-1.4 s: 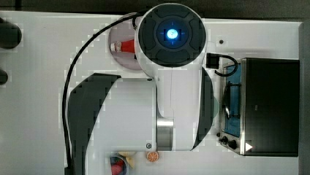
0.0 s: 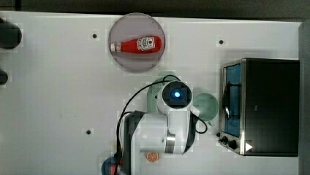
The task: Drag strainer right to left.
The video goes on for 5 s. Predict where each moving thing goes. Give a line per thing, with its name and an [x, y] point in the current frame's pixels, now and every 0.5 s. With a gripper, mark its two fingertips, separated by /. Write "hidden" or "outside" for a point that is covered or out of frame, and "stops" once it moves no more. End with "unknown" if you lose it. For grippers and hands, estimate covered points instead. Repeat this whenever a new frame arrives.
green oval strainer: [167, 107] [167, 107] [167, 107] [159, 107] [143, 107] [125, 111] [108, 110] [92, 106] [81, 105] [68, 104] [68, 106]
gripper: [169, 124]/[163, 102] [163, 119]/[160, 99] [155, 119]/[154, 100] [145, 119]/[143, 100] [128, 119]/[128, 100] [111, 124]/[110, 104] [92, 121]/[93, 101] [78, 116]/[79, 96] [67, 115]/[68, 96] [58, 115]/[58, 95] [63, 117]/[63, 98]

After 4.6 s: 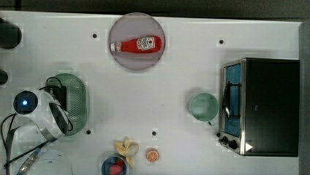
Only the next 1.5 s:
gripper: [58, 115]/[58, 96] [64, 118]/[64, 98] [68, 94]/[60, 68] [169, 99]/[154, 68]

